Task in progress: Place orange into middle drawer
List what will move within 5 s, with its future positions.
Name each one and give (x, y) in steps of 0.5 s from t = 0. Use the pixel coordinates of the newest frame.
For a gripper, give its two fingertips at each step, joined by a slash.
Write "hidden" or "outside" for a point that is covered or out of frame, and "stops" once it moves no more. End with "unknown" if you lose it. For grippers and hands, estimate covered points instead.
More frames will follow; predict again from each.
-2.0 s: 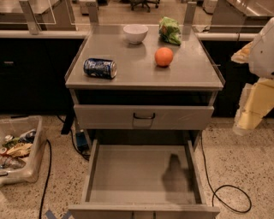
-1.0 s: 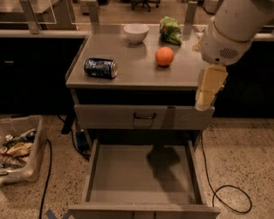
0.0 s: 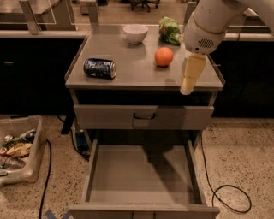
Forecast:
robot gripper with yellow fingers: (185, 92)/(181, 40) (185, 82)/(180, 35) (184, 71)/(179, 30) (184, 69)/(181, 28) (184, 67)/(182, 26) (180, 66)/(180, 25) (169, 68)/(172, 29) (169, 68)/(173, 29) (165, 70)/(169, 33) (158, 73)/(163, 38) (155, 74)/(160, 39)

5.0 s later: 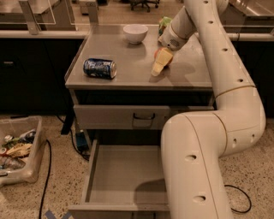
orange: (164, 57) (164, 57) (164, 57) (164, 57) (164, 57) (160, 60) (158, 61) (162, 54) (167, 48) (171, 53) (170, 61)
robot gripper with yellow fingers: (155, 74)/(160, 39) (156, 73)/(164, 42) (155, 73)/(164, 43) (154, 75)/(164, 45) (154, 74)/(162, 46) (155, 70)/(159, 52) (155, 69)/(158, 54) (159, 63)/(162, 47) (165, 58)/(167, 42) (170, 63)/(172, 44) (170, 72)/(170, 52)

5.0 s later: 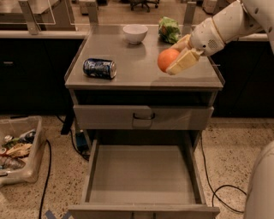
orange: (170, 61) (173, 62) (184, 56) (190, 70) (177, 103) (162, 132) (160, 139) (154, 152) (146, 170) (141, 180) (143, 172)
robot gripper with yellow fingers: (170, 72)/(170, 52) (173, 73)/(173, 52) (182, 69)/(183, 45) (185, 85)/(189, 58) (172, 118)/(177, 91) (157, 147)/(162, 121) (155, 153)/(159, 127) (148, 165)/(153, 141) (140, 183)/(146, 160) (135, 191)/(142, 171) (137, 183)/(144, 164)

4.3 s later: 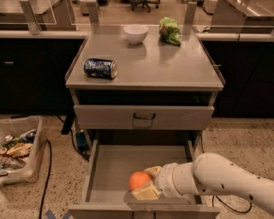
orange: (140, 182) (142, 175) (144, 167) (144, 162) (141, 162) (147, 165) (152, 167) (155, 165) (154, 163) stops
robot gripper with yellow fingers: (134, 194)/(142, 173) (136, 186)/(143, 166) (138, 178)/(145, 160) (138, 171)/(146, 155) (135, 170)/(143, 156) (140, 172)/(148, 160) (145, 173)/(152, 161) (148, 172)/(155, 160) (147, 169)/(155, 158) stops

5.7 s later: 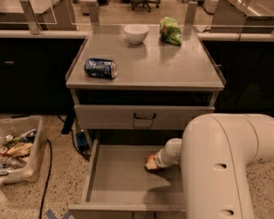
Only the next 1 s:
orange: (153, 162) (152, 164) (149, 168)
robot gripper with yellow fingers: (147, 167)/(155, 157) (145, 168)/(156, 157) (140, 171)/(158, 155)

